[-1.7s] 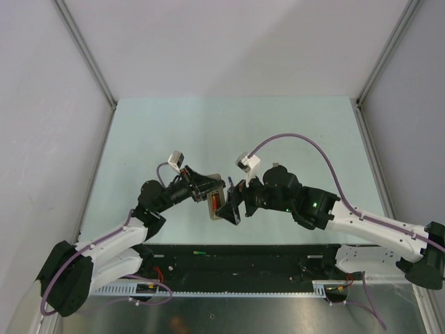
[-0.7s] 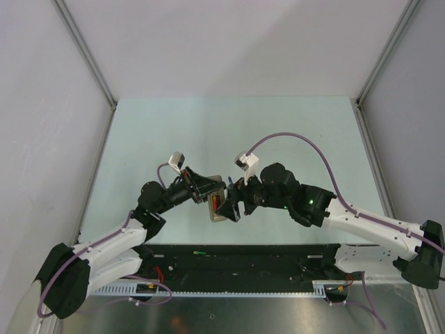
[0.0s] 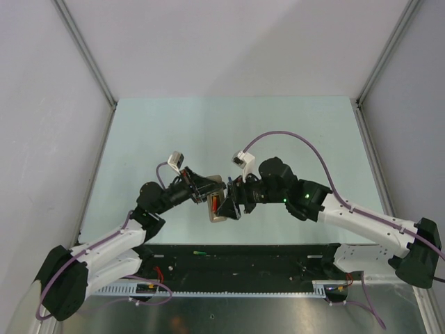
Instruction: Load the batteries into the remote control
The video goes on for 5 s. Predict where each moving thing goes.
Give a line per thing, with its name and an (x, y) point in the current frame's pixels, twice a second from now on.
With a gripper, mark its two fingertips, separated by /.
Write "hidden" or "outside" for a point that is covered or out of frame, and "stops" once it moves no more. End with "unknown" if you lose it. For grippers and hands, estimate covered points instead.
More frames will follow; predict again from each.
beige remote control: (216, 199) (217, 199) (217, 200) (218, 199) (220, 195) (221, 191) (223, 188) stops
red battery: (215, 204) (215, 204) (216, 205) (217, 205) (219, 201) (222, 197) (223, 194) stops
robot's left gripper: (225, 185)/(225, 183) (226, 185)/(225, 183) (226, 186)/(226, 184) (226, 186)/(226, 183) (226, 185)/(226, 183) (227, 182)/(227, 181) (228, 173)/(229, 171) stops
robot's right gripper: (216, 211)/(227, 201) (217, 212)/(228, 202) (218, 213)/(230, 202) (220, 213)/(232, 201) (226, 203)/(240, 193) (227, 185)/(240, 182) (225, 197)/(236, 195) (223, 194)/(231, 193) (224, 197)/(230, 195) (224, 197)/(227, 197) (226, 197)/(226, 197)

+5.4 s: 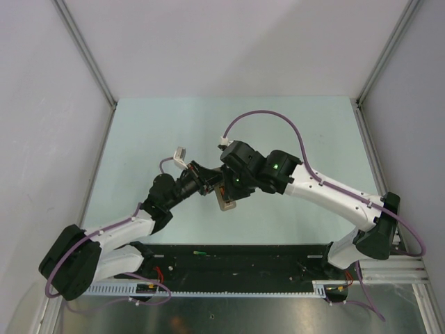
robot's right gripper: (226, 198)/(226, 198) (223, 194)/(223, 194) (224, 197)/(224, 197) (224, 198)/(224, 198) (221, 198)/(221, 198) (219, 199)/(222, 199) (218, 199)/(222, 199) stops

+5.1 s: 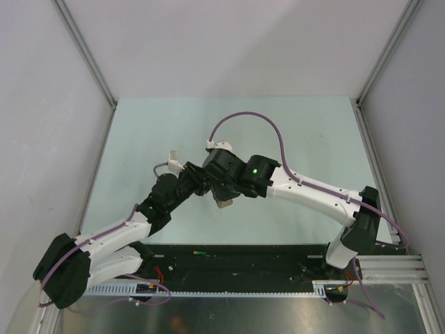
robot's right gripper: (216, 196)/(222, 194) (215, 196)/(222, 194) (209, 197)/(222, 192) (209, 195)/(223, 190) (208, 193)/(223, 188) (209, 193)/(225, 187) (209, 190)/(225, 184) (216, 181)/(234, 175) (230, 181)/(248, 180) (221, 184)/(233, 184) (219, 192)/(230, 193)

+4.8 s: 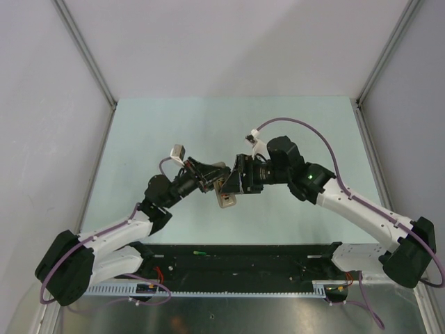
robot's right gripper: (219, 191)/(231, 191) (220, 191)/(228, 192) (217, 193)/(222, 194) (216, 193)/(220, 193) (216, 190)/(224, 192) (228, 184)/(234, 185) (224, 190)/(231, 191) (223, 190)/(230, 191) (222, 191)/(230, 192) (222, 198)/(230, 198) (221, 198)/(227, 198)

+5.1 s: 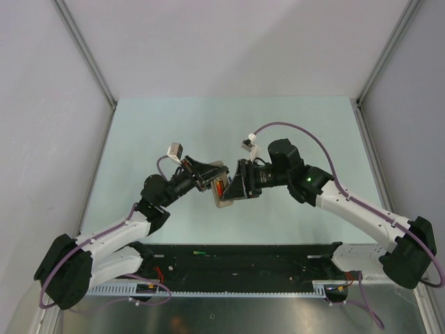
robot's right gripper: (220, 198)/(226, 198) (219, 197)/(224, 197) (220, 197)/(223, 198) (216, 196)/(222, 197) (219, 192)/(226, 193) (228, 193)/(235, 193) (227, 194)/(233, 194) (225, 196)/(232, 196) stops

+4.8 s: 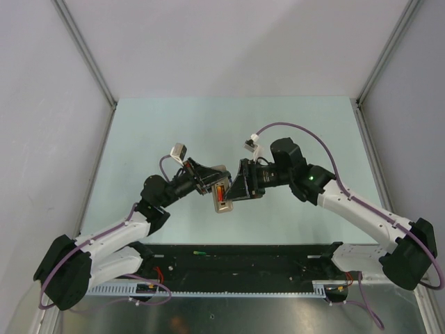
robot's right gripper: (223, 198)/(231, 198) (223, 203)/(230, 202) (220, 209)/(228, 207) (221, 208)/(228, 207) (220, 206)/(227, 205) (220, 204)/(226, 204) (220, 205)/(226, 205) (221, 204)/(224, 205) (220, 205)/(223, 206) (220, 205)/(224, 206) (221, 192)/(231, 194)

